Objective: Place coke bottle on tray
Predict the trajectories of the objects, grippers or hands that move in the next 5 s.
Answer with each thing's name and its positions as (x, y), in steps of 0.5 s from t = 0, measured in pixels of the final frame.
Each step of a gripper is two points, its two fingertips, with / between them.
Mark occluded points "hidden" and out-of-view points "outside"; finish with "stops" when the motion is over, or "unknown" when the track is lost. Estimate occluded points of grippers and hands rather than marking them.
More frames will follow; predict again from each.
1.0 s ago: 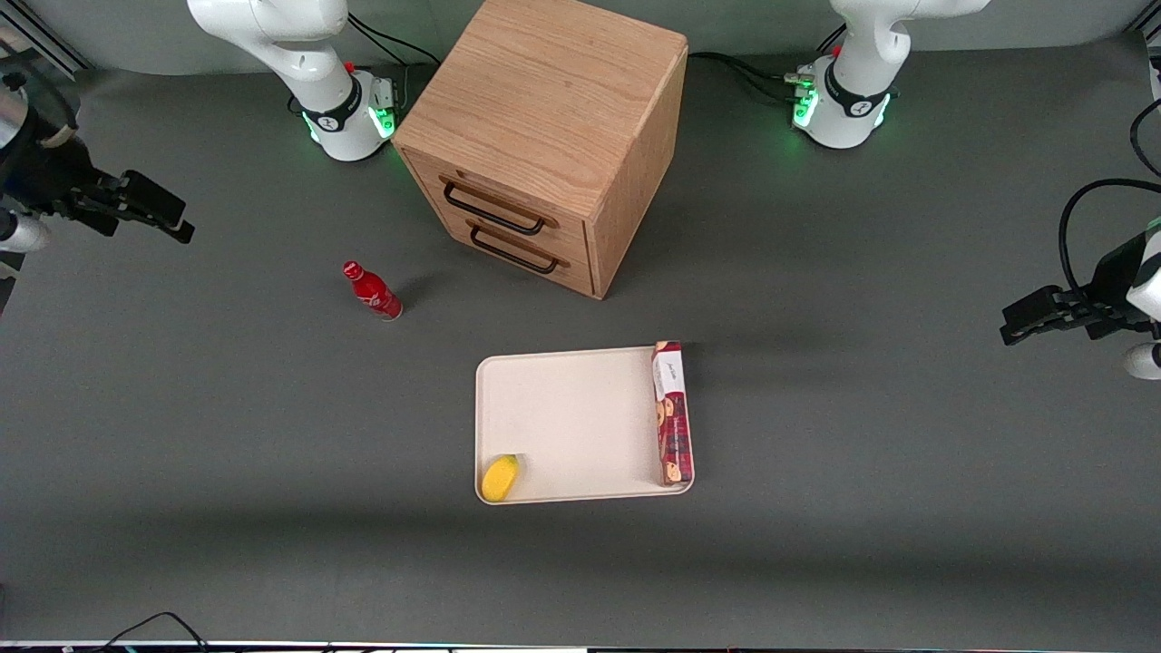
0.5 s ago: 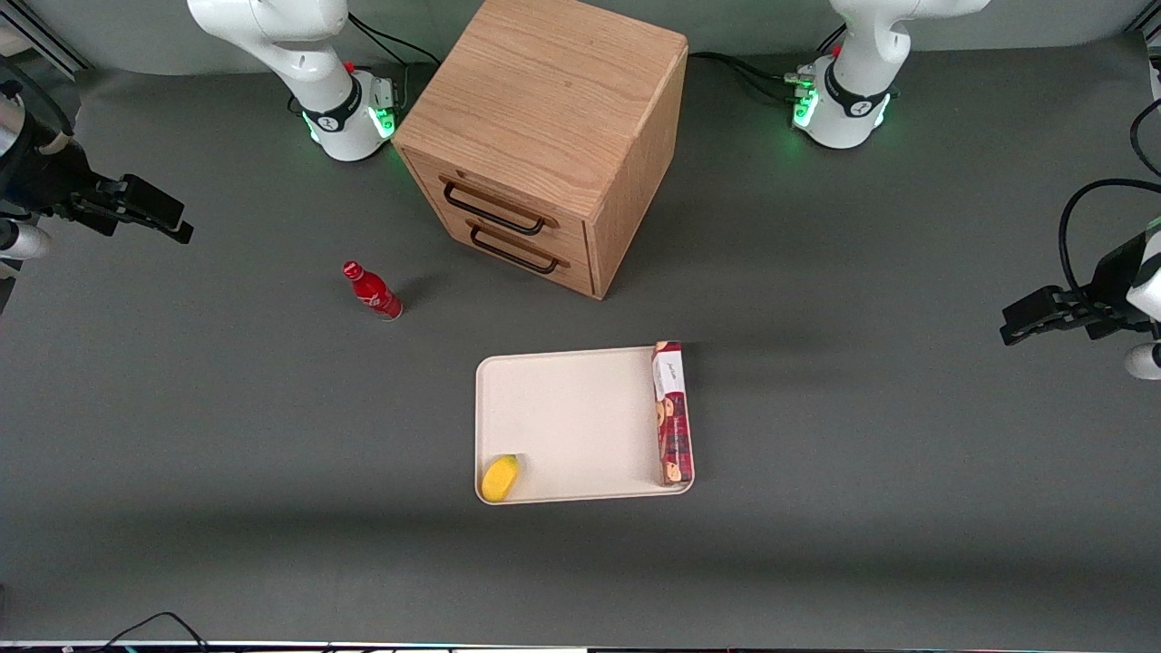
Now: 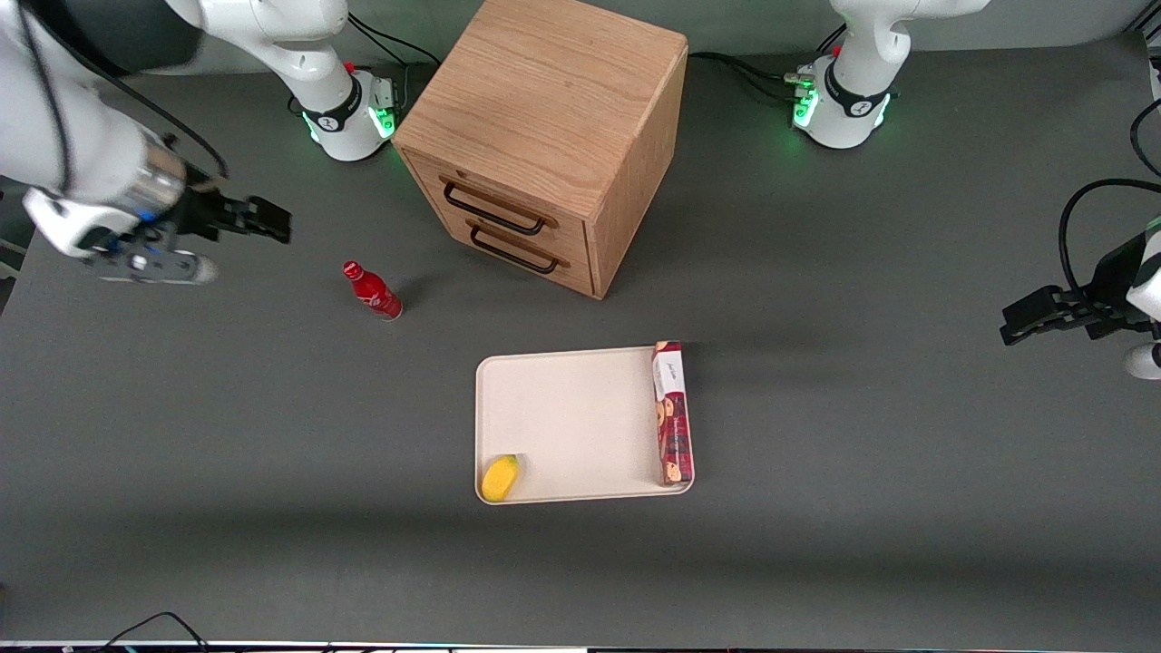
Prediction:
red coke bottle: (374, 292) (374, 292) (374, 292) (371, 291) (339, 282) (296, 262) (361, 279) (471, 348) (490, 365) (496, 374) (501, 381)
left gripper: (288, 214)/(288, 239) (365, 250)/(361, 270) (384, 258)/(375, 279) (374, 264)/(369, 277) (331, 250)/(326, 266) (272, 225)/(265, 243) (341, 250)/(337, 268) (474, 326)/(469, 341) (477, 311)/(470, 330) (463, 284)/(453, 308) (452, 263)/(441, 290)

